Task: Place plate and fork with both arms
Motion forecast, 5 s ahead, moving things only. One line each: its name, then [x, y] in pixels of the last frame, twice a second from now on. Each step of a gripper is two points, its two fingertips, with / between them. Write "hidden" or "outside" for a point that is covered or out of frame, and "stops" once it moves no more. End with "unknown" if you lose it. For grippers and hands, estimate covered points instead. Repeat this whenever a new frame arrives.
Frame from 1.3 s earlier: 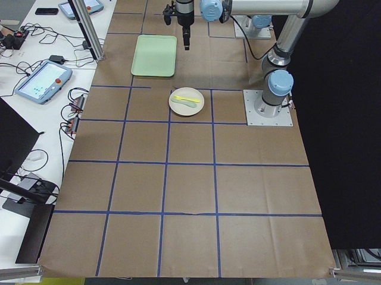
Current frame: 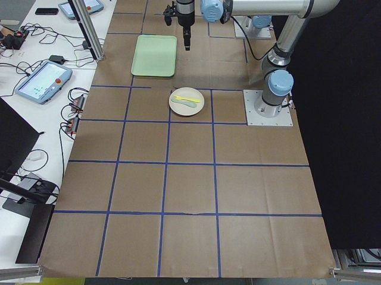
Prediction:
robot's left gripper: [188, 51]/[187, 39] [187, 56]/[188, 44] [187, 74]/[188, 61] [189, 99]/[189, 86] [190, 114]/[191, 100] [188, 118]/[188, 105] [187, 123]/[187, 110] [188, 120]/[187, 114] [187, 118]/[187, 113] [187, 116]/[187, 114] [186, 113]/[186, 113]

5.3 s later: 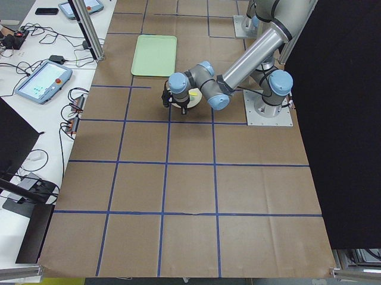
cream round plate: [185, 95] [181, 87] [178, 79] [172, 68] [164, 58] [160, 54] [159, 54] stops
yellow plastic fork: [185, 93] hidden hidden hidden hidden hidden hidden hidden hidden [157, 53] [157, 53]
pale green spoon: [182, 96] hidden hidden hidden hidden hidden hidden hidden [156, 56] stops
robot's left gripper: [185, 109]/[185, 108] [184, 102]/[184, 102] [182, 92]/[182, 91] [176, 80]/[176, 80] [166, 70]/[166, 70] [164, 65]/[164, 65] [162, 66]/[161, 65] [160, 66]/[160, 65] [161, 66]/[160, 59] [169, 58]/[168, 46] [194, 49]/[194, 37]

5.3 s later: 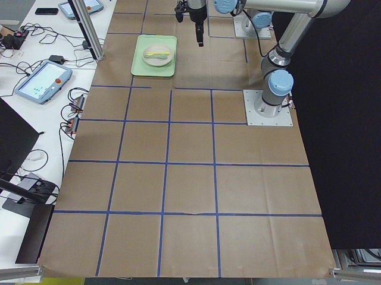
robot's left gripper: [201, 47]/[201, 34] [200, 48]/[200, 36] [198, 54]/[197, 41] [196, 56]/[195, 43] [195, 56]/[194, 43] [194, 53]/[194, 41] stops
robot's right gripper: outside [167, 2]/outside [162, 24]/[163, 15] [159, 39]/[160, 30] [155, 46]/[156, 38] [155, 50]/[156, 43] [156, 52]/[157, 47] [157, 54]/[157, 50] [158, 55]/[158, 51] stops

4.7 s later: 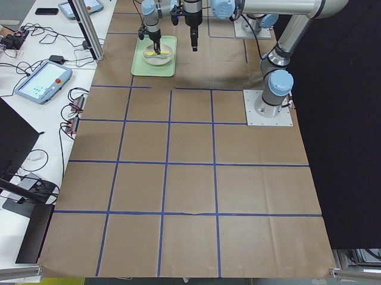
yellow plastic fork: [157, 53] [156, 51] [154, 48] [153, 46] [154, 38] [156, 32] [155, 36] [155, 39] stops
robot's right gripper: [158, 56]/[158, 52] [157, 55]/[157, 53] [155, 53]/[155, 51] [153, 48]/[153, 46] [153, 39]/[153, 37] [156, 34]/[157, 32] [155, 41]/[156, 39] [155, 41]/[155, 40] [155, 41]/[156, 35] [158, 30]/[160, 22] [173, 11]/[173, 3]

